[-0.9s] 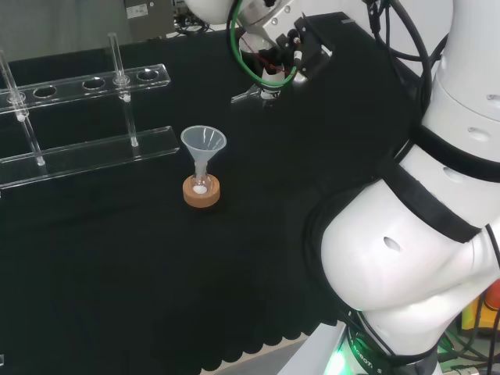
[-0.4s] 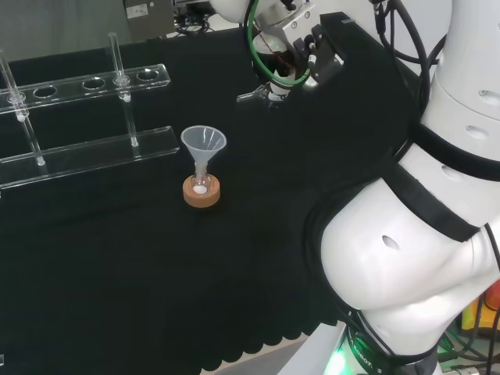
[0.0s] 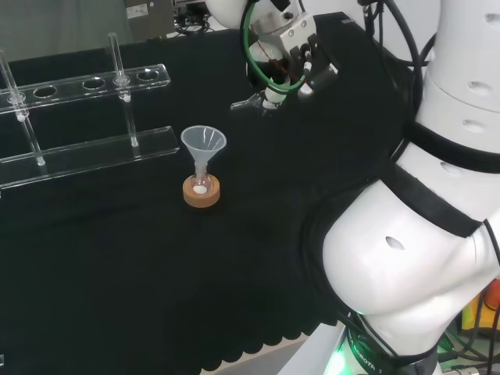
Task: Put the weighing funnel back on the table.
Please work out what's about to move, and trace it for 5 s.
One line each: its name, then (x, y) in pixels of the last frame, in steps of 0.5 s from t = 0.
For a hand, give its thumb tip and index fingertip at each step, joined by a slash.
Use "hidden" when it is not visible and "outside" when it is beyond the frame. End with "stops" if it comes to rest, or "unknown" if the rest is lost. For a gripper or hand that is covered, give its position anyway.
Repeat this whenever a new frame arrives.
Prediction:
glass weighing funnel: (255, 102) (269, 123) (271, 131) (270, 142) (268, 148) (267, 151) stops
five-fingered robot hand: (266, 112)/(262, 93) (280, 132)/(276, 114) (282, 141)/(278, 123) (279, 152)/(277, 134) (277, 158)/(275, 140) (276, 160)/(274, 142) (274, 164)/(272, 145) (273, 164)/(269, 143) (273, 162)/(266, 139) (273, 150)/(266, 124) (273, 140)/(266, 112)

